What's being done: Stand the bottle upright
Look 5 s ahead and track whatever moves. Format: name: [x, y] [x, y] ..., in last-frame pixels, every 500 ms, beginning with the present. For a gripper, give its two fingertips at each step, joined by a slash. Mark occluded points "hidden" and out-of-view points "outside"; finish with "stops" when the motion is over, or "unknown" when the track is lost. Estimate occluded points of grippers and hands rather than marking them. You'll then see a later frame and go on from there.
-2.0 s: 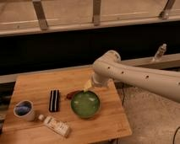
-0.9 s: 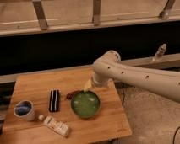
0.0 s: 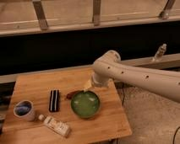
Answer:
robot's right gripper: [85, 90]/[104, 86] [77, 92]/[95, 86] [56, 98]/[75, 87] [57, 98]/[75, 87] [46, 102]/[61, 86] [34, 115]/[43, 93] [32, 118]/[41, 97] [30, 124]/[41, 103] [31, 128]/[43, 108] [34, 130]/[47, 110] [32, 130]/[45, 111]

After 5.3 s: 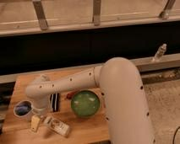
robot's right gripper: [35, 131]/[48, 112] [37, 132]/[50, 114] [36, 133]/[50, 115] [36, 133]/[50, 116] [35, 132]/[48, 115] [33, 133]/[47, 116] [33, 133]/[47, 117] [33, 133]/[47, 117] [33, 133]/[47, 117] [33, 133]/[47, 117] [36, 131]/[45, 119]

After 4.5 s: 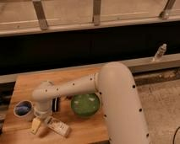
white labelled plastic bottle: [56, 126] [56, 126] [57, 132] [59, 131] [62, 125] [63, 113] [60, 110] [58, 107] [57, 105] [56, 104] [56, 104]
robot's right gripper: [33, 133]/[47, 117] [36, 131]/[45, 119] [44, 128]/[45, 126] [43, 126]/[44, 125] [48, 116]/[49, 115] [50, 104]/[50, 103] [45, 98]/[45, 97] [45, 97]/[46, 96] [44, 95]/[44, 93] [44, 93]/[44, 92] [45, 93]/[46, 92]

